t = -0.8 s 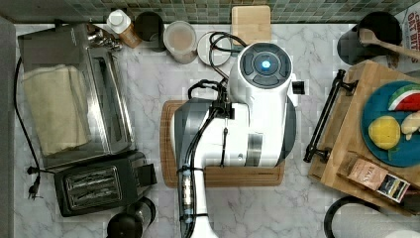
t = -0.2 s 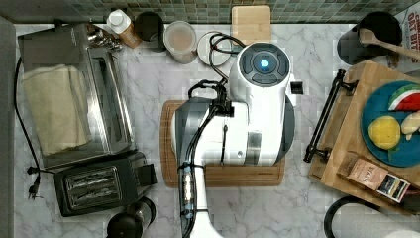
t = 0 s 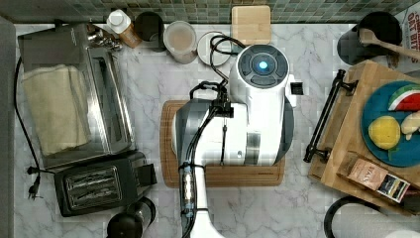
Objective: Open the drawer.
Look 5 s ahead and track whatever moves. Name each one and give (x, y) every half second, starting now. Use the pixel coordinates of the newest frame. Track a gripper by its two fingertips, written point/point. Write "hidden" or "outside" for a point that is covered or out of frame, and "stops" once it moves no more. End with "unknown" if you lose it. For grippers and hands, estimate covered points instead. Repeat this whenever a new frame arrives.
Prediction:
wooden drawer with black handle: (365, 130) (365, 130) (365, 130) (365, 130) (365, 130) (365, 130) (365, 130) (365, 130) (365, 130) (361, 129) (344, 122)
gripper: (255, 120)/(231, 97) (272, 108)/(242, 94) (298, 102)/(270, 89) (332, 109)/(304, 95) (347, 114)/(321, 99) (341, 115)/(314, 102) (334, 117)/(308, 104) (331, 115)/(305, 104) (329, 114)/(304, 102) (324, 112)/(301, 97) (298, 99)/(278, 84)

